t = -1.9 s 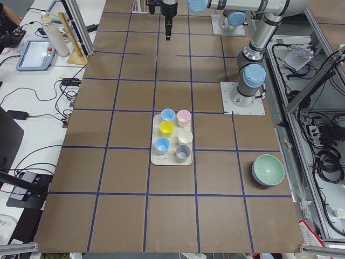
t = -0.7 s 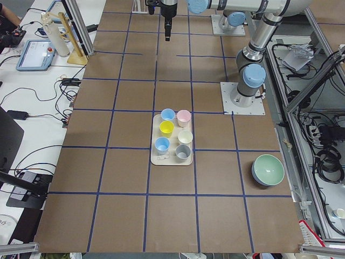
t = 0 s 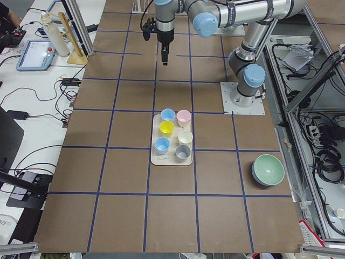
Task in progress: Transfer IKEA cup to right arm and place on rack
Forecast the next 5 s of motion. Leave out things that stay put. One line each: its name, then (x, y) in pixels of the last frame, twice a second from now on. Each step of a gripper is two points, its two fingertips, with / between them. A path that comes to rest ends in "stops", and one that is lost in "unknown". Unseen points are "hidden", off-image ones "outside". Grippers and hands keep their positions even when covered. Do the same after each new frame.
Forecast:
pink cup: (184, 118) (184, 118) (184, 118) (184, 118) (184, 118) (184, 118) (184, 118) (184, 118) (184, 118) (185, 116) (184, 109)
robot's left gripper: (165, 63)/(166, 51) (170, 92)/(172, 78) (175, 112)/(179, 99) (180, 121)/(184, 108) (180, 124)/(184, 111) (182, 126)/(186, 113) (182, 126)/(186, 113) (183, 125)/(185, 117) (183, 126)/(185, 119) (183, 124)/(184, 121) (183, 123)/(183, 122)

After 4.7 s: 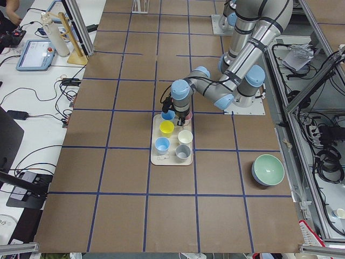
pink cup: (185, 115) (183, 105) (182, 94) (181, 83) hidden hidden hidden hidden hidden hidden hidden
robot's left gripper: (183, 124)/(184, 121) (183, 122)/(183, 122) (181, 115)/(182, 115) (179, 90)/(179, 90) (174, 57)/(174, 56) (167, 30)/(167, 29) (166, 8)/(166, 7) outside outside stops

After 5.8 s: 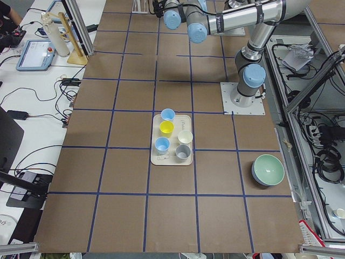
robot's left gripper: outside outside outside outside (173, 6)/outside (167, 17)/(162, 0) (164, 38)/(160, 25) (167, 50)/(163, 40) (165, 49)/(164, 38) (163, 47)/(161, 37) (162, 47)/(160, 37)

